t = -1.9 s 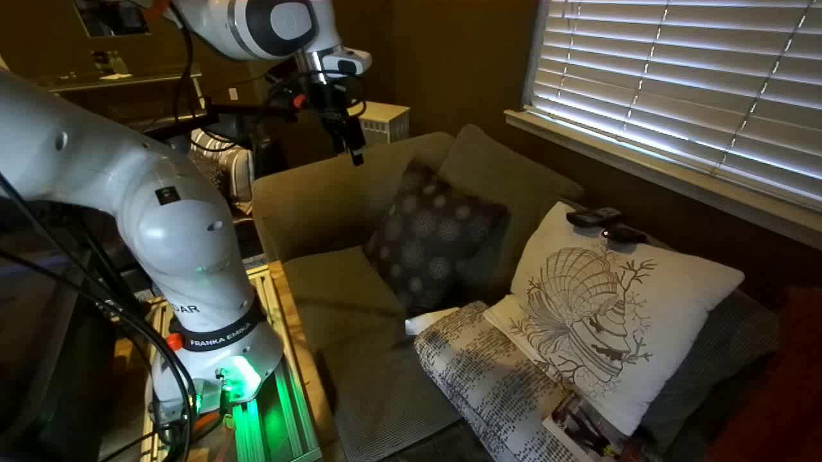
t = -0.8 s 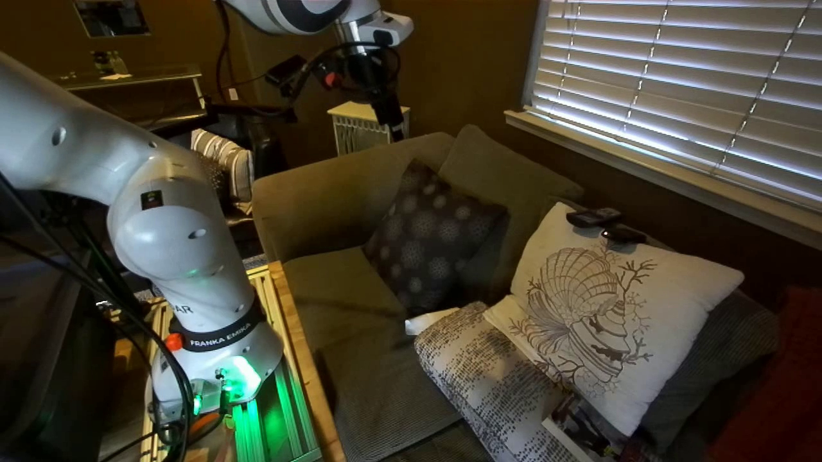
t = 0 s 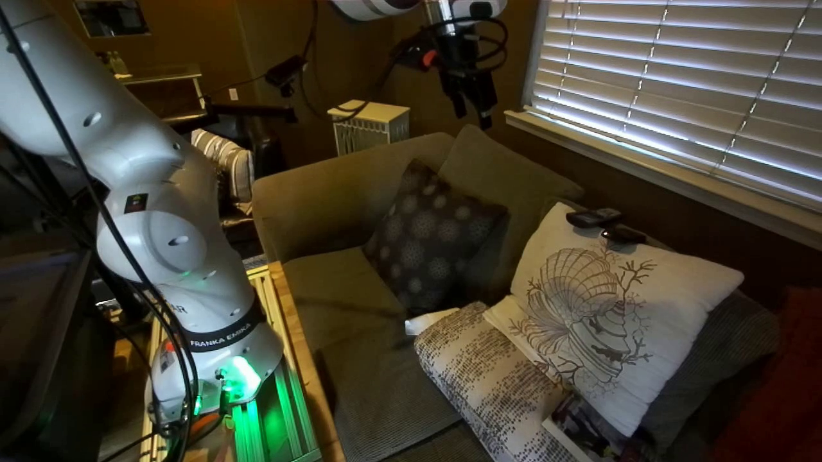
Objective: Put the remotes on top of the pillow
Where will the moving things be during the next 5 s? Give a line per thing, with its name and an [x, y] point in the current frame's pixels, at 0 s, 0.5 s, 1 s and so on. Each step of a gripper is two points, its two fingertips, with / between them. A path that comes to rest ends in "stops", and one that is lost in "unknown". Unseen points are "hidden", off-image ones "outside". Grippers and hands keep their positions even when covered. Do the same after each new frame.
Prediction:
gripper: [488, 127]/[465, 117] [502, 132]/[476, 123] [510, 130]/[484, 120] [541, 122]/[511, 114] [583, 136]/[544, 132] [601, 154]/[560, 147] [603, 159]/[563, 151] [610, 167]/[572, 157] [606, 184]/[572, 171] [611, 195]/[578, 180] [611, 209]/[580, 193]

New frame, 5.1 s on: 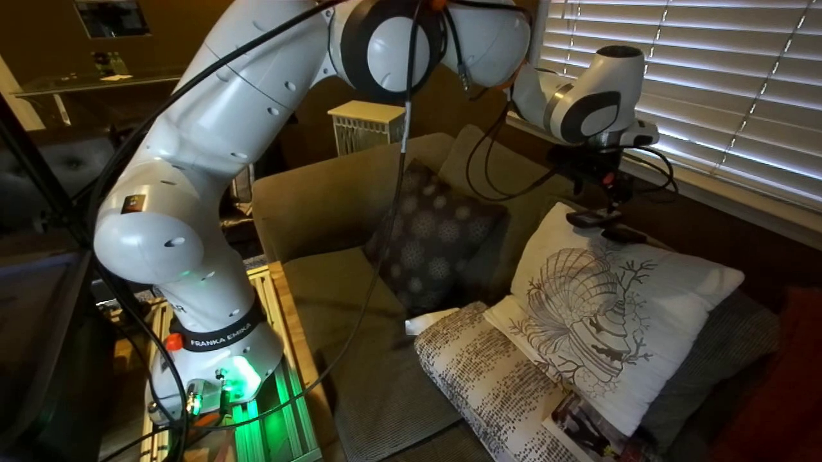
black remote with light buttons: [593, 218] [593, 218] [593, 218] [593, 218] [593, 218] [591, 217] [589, 213] [587, 209] [579, 200] [563, 200] [545, 204]
gripper: [611, 210]/[580, 194] [609, 219]/[579, 202] [607, 224]/[578, 208] [606, 227]/[577, 211] [601, 227]/[580, 215] [600, 227]/[581, 215] [599, 225]/[580, 214] [597, 217]/[577, 207] [591, 206]/[570, 198] [574, 206]/[552, 198] [553, 210]/[531, 200]

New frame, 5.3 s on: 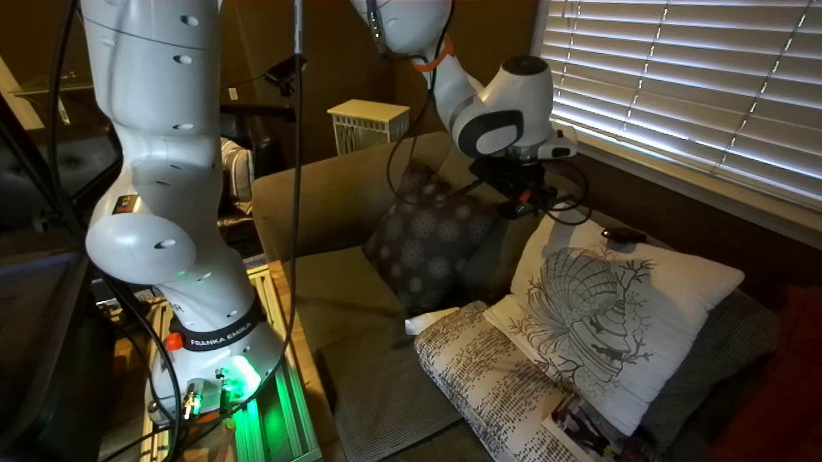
black remote with light buttons: [533, 207] [522, 212] [532, 232] [537, 250] [530, 266] [530, 285] [529, 307] [525, 319] [501, 326] [493, 327] [493, 327]
gripper: [538, 215]/[519, 203] [530, 225]/[517, 208] [527, 239]/[522, 218] [522, 259]/[523, 239] [506, 268]/[512, 249] [505, 281]/[516, 265] [504, 297]/[518, 283] [503, 303]/[518, 292] [508, 297]/[530, 282] [511, 290]/[533, 274] [531, 264]/[546, 241]

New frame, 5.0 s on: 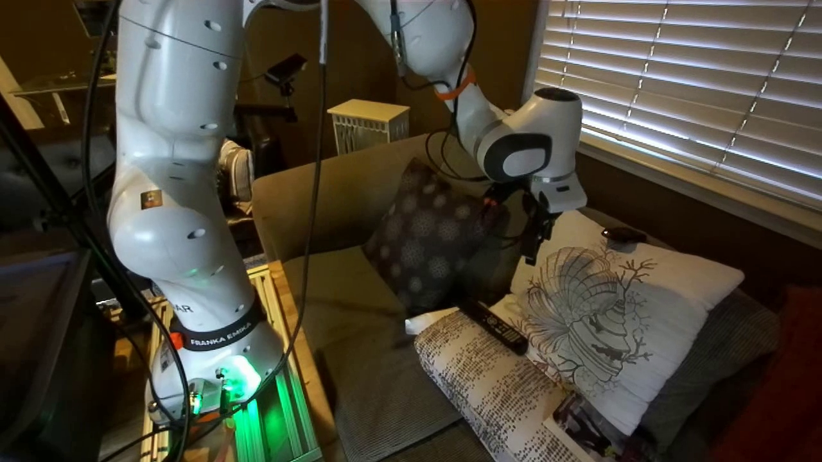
gripper: [531, 264]/[546, 241] [567, 219]/[563, 191] [608, 185]/[582, 164] [626, 182]/[593, 164] [640, 190]/[603, 174] [656, 200]/[615, 187] [654, 213]/[613, 201] [649, 229]/[610, 215] [647, 238]/[610, 224] [643, 242]/[608, 229] [638, 241]/[615, 232]

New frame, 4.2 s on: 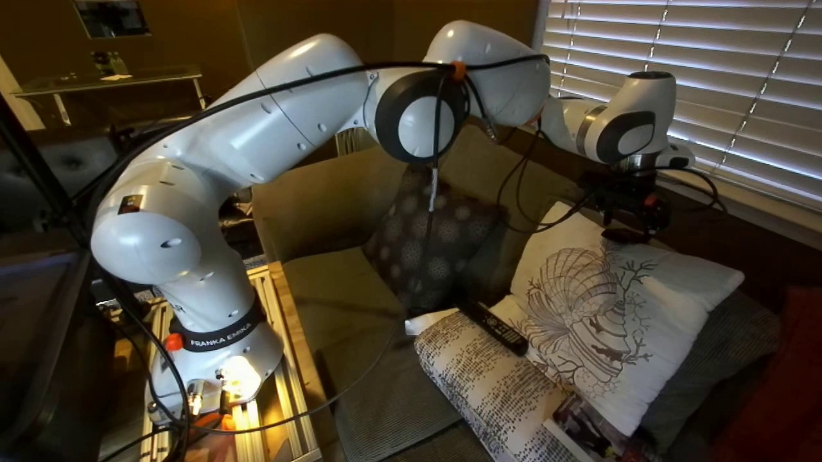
plain black remote: [624, 235] [624, 234] [623, 232] [623, 224] [624, 215] [616, 219] [584, 239] [534, 270] [519, 294] [522, 301] [516, 315]
gripper: [647, 240]/[609, 226] [639, 243]/[611, 232] [639, 239]/[615, 230] [641, 228]/[617, 220] [641, 218]/[617, 209] [630, 224]/[612, 212] [594, 248]/[584, 232] [537, 281]/[537, 263] [513, 303]/[524, 284] [512, 306]/[527, 289] [506, 317]/[520, 301]

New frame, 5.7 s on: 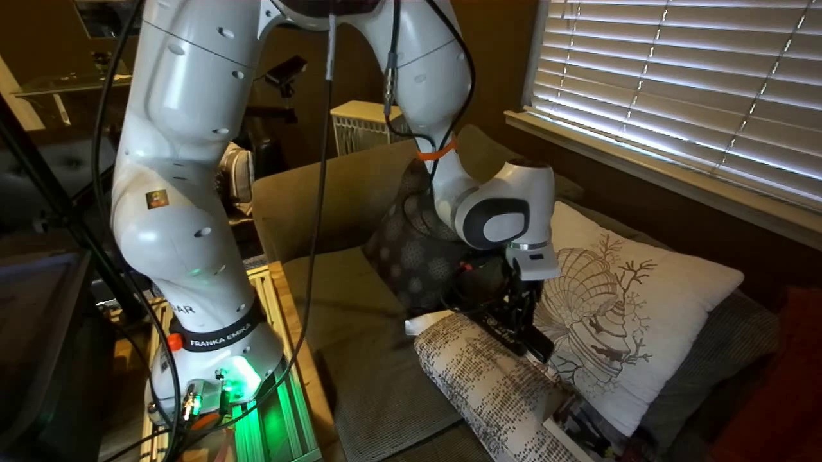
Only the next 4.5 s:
plain black remote: [524, 332] [525, 343] [526, 353] [521, 360] [516, 368] stops
gripper: [516, 337]/[528, 323] [516, 350]/[529, 337] [518, 356]/[531, 344] [513, 364]/[526, 353] [512, 368]/[526, 358] [512, 367]/[534, 352] [512, 363]/[532, 346] [518, 358]/[527, 330] [533, 332]/[523, 301] [551, 309]/[523, 285]

